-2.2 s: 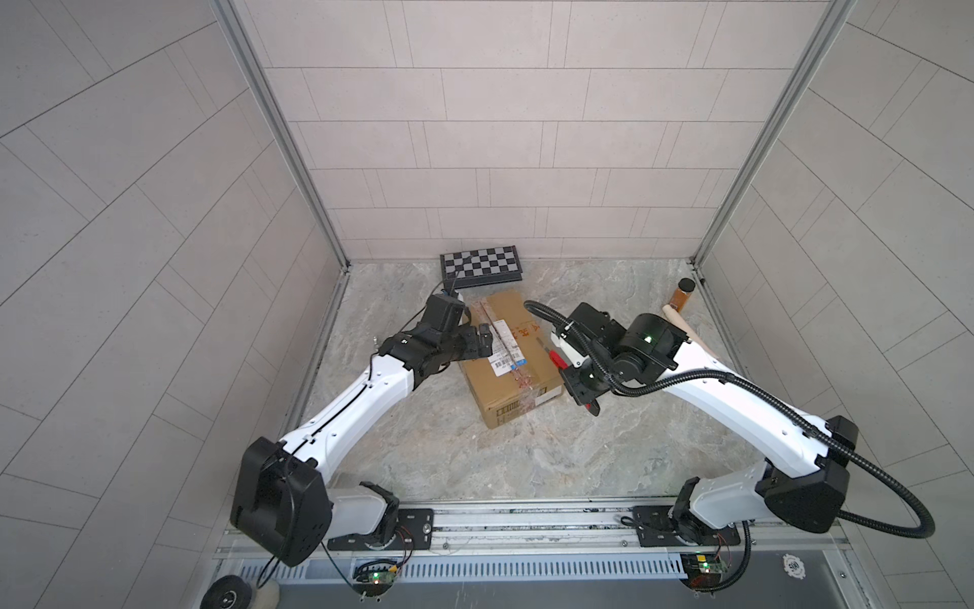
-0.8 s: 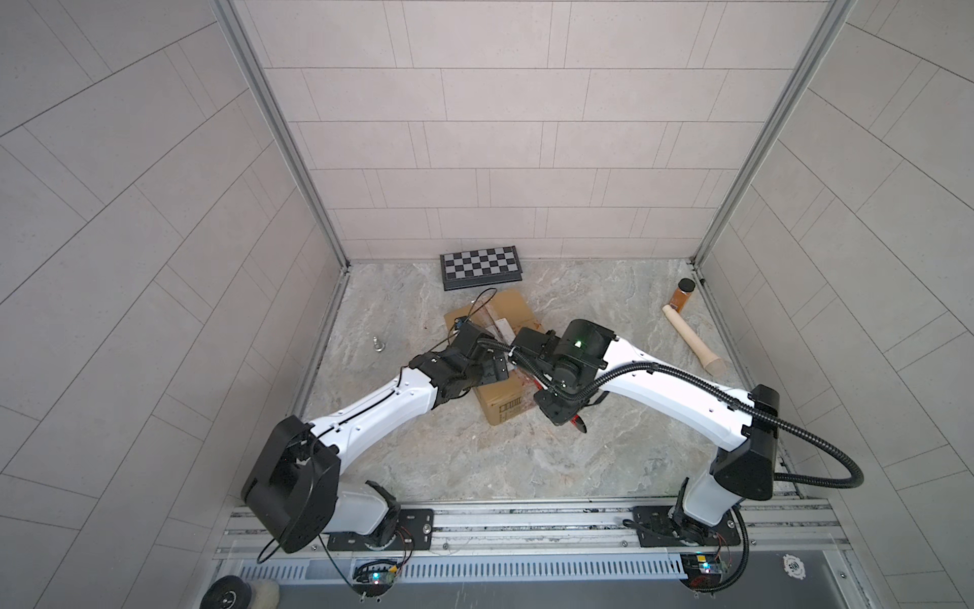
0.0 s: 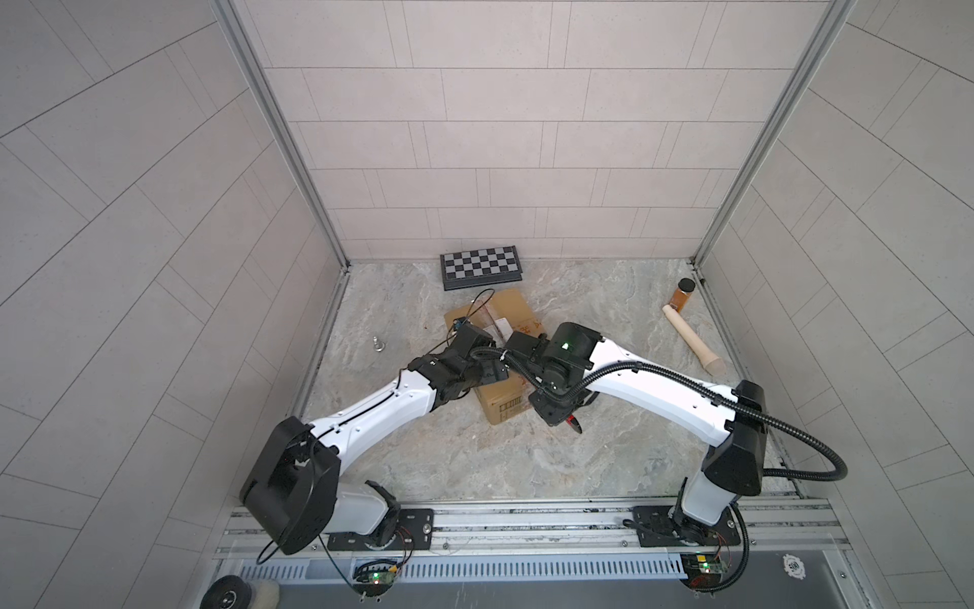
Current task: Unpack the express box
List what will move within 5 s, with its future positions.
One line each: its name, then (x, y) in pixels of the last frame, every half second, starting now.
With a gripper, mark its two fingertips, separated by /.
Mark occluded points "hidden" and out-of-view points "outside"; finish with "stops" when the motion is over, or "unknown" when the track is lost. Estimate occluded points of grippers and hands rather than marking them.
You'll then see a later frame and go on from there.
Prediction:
red utility knife: (551, 400) (541, 383) (533, 373) (531, 376) (534, 380) (540, 385) (545, 390) (542, 388) (559, 382) (570, 378) (568, 359)
left gripper: (507, 375)/(502, 359) (503, 372)/(498, 356) (501, 370)/(496, 355) (501, 370)/(496, 355) (501, 370)/(496, 355) (501, 370)/(496, 355) (501, 370)/(496, 355) (501, 370)/(496, 355) (484, 358)/(478, 338) (470, 333)/(465, 312) (467, 323)/(464, 307)
right gripper: (548, 407)/(557, 400) (539, 391)/(548, 385) (531, 382)/(540, 376) (530, 385)/(539, 379) (532, 389)/(541, 383) (539, 395)/(548, 389) (543, 399)/(552, 393) (540, 397)/(549, 391) (558, 394)/(568, 387) (569, 393)/(577, 386) (563, 373)/(570, 366)

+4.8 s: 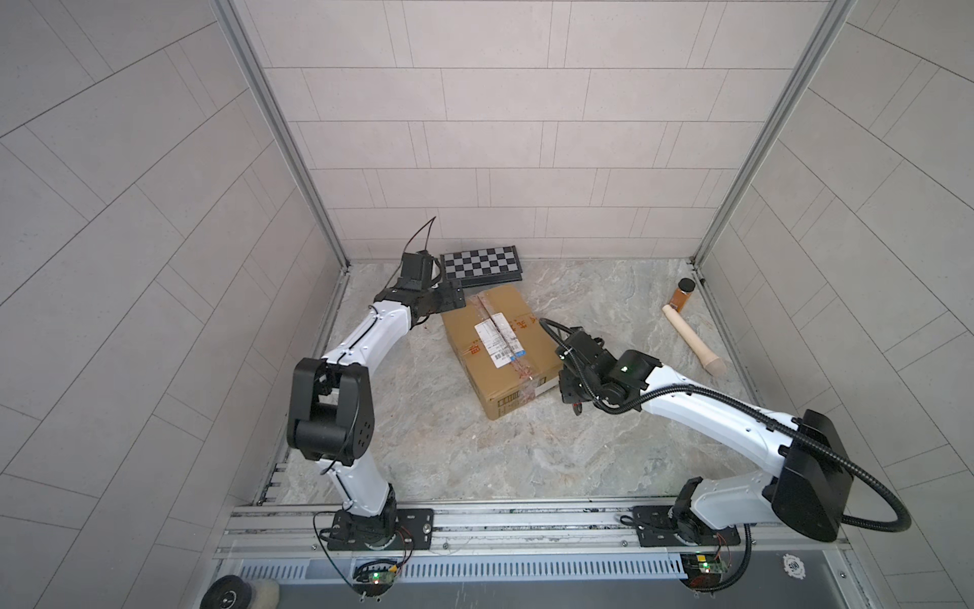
taped cardboard box: (501, 352) (490, 338) (484, 330) (488, 331) (496, 337) (501, 341) stops
red utility knife: (572, 379) (562, 328) (572, 313) (560, 323) (564, 312) (582, 328) (569, 335) (552, 327) (542, 325) (531, 325) (523, 326)
left gripper: (464, 306)/(461, 289) (471, 350)/(469, 333) (455, 333)/(449, 313) (457, 331)/(453, 311) (476, 370)/(477, 351) (469, 341)/(468, 322) (467, 326)/(464, 307) (482, 337)/(484, 315) (496, 332)/(508, 308) (508, 327)/(525, 302) (513, 316)/(525, 299)
right gripper: (568, 394)/(575, 388) (557, 342)/(561, 334) (567, 326)/(569, 316) (556, 335)/(558, 325) (561, 323)/(563, 313) (578, 340)/(579, 331) (565, 347)/(566, 337) (549, 339)/(549, 330) (540, 341)/(539, 332) (531, 343)/(528, 334) (522, 344)/(519, 337)

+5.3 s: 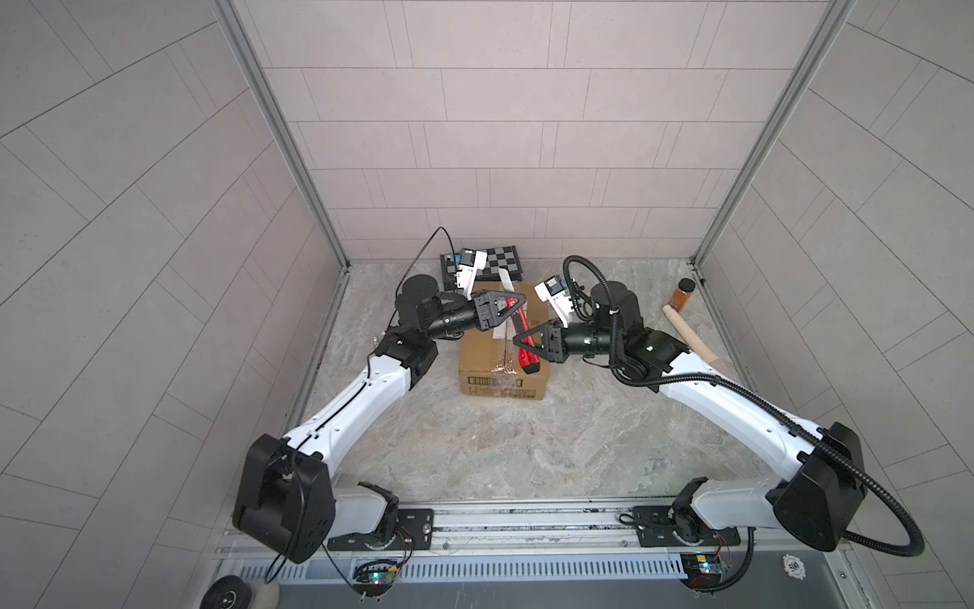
taped cardboard box: (505, 340) (505, 340) (505, 340) (505, 340) (505, 340) (505, 340) (505, 340) (511, 342) (526, 347) stops
red utility knife: (519, 327) (524, 315) (527, 306) (523, 306) (521, 305) (553, 300) (557, 330) (548, 344) (549, 341) stops
left gripper: (516, 311)/(525, 297) (504, 297)/(513, 279) (502, 283)/(507, 269) (502, 281)/(506, 268) (500, 279)/(504, 267) (481, 311)/(485, 292) (488, 354)/(488, 335) (501, 370)/(498, 352) (515, 377)/(513, 359) (516, 367)/(513, 349) (516, 368)/(513, 350)
right gripper: (517, 344)/(514, 338) (534, 338)/(531, 327) (540, 327)/(537, 312) (534, 318)/(531, 303) (532, 318)/(529, 303) (564, 316)/(560, 297) (556, 338)/(558, 326) (544, 348)/(547, 339) (543, 345)/(546, 337) (550, 345)/(557, 339) (551, 348)/(558, 342)

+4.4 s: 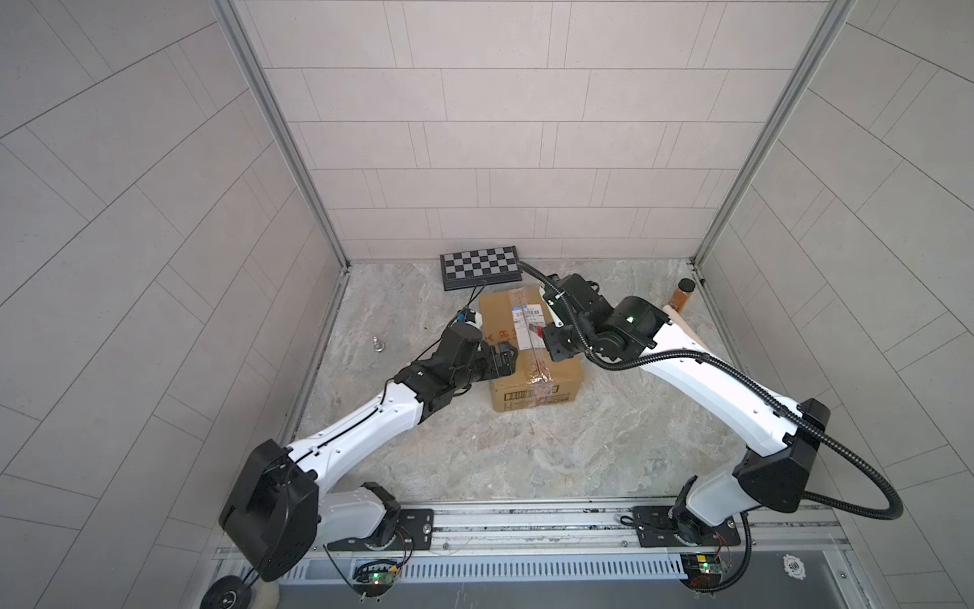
red utility knife: (555, 338) (555, 341) (552, 345) (547, 349) (542, 349) (545, 349) (542, 349) (547, 353) (548, 356) (547, 357) (555, 368)
right gripper: (549, 344)/(557, 338) (551, 348)/(558, 342) (547, 352)/(555, 346) (543, 357)/(551, 351) (537, 356)/(546, 350) (542, 356)/(551, 350) (539, 356)/(548, 350) (544, 361)/(553, 355) (545, 363)/(554, 357) (544, 365)/(553, 359) (552, 374)/(561, 368)

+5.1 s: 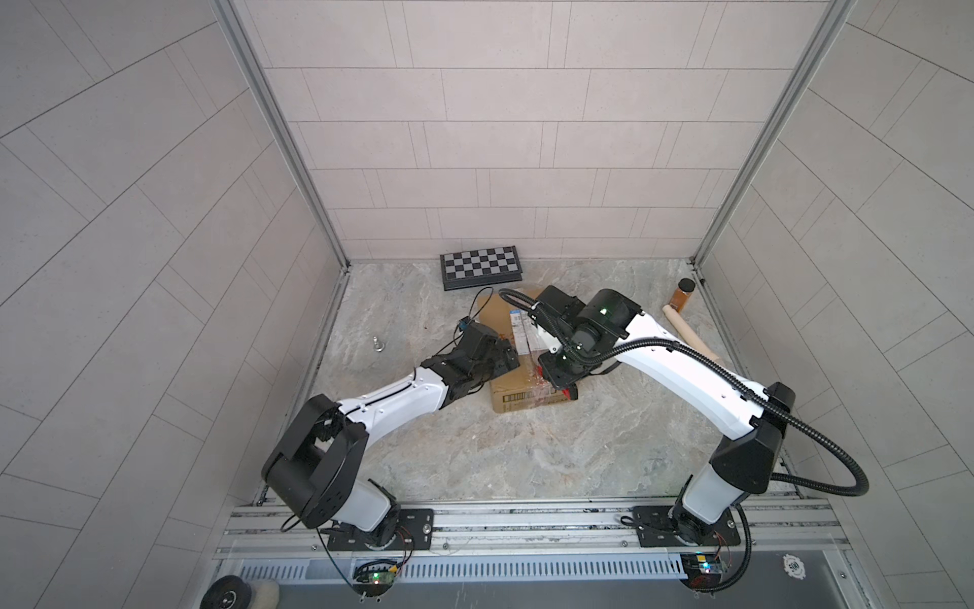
taped cardboard box: (528, 349) (521, 347) (521, 347) (521, 347) (519, 347) (515, 347) stops

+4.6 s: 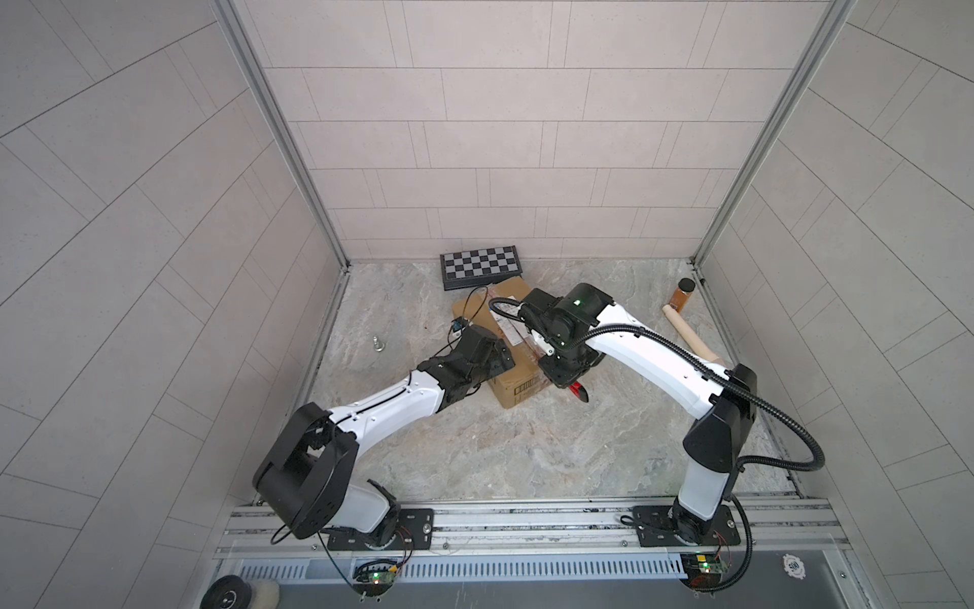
red utility knife: (560, 373) (562, 379) (564, 384) (566, 390) (572, 388) (577, 386) (582, 388) (583, 402) (582, 409) (580, 414) (581, 417)
right gripper: (554, 376)/(563, 370) (556, 381)/(565, 375) (559, 386)/(567, 380) (562, 391)/(569, 385) (567, 391)/(575, 385) (572, 390)/(581, 384) (577, 393)/(586, 386) (577, 407)/(586, 401) (578, 415)/(584, 408) (581, 422)/(581, 413) (583, 426)/(581, 417)

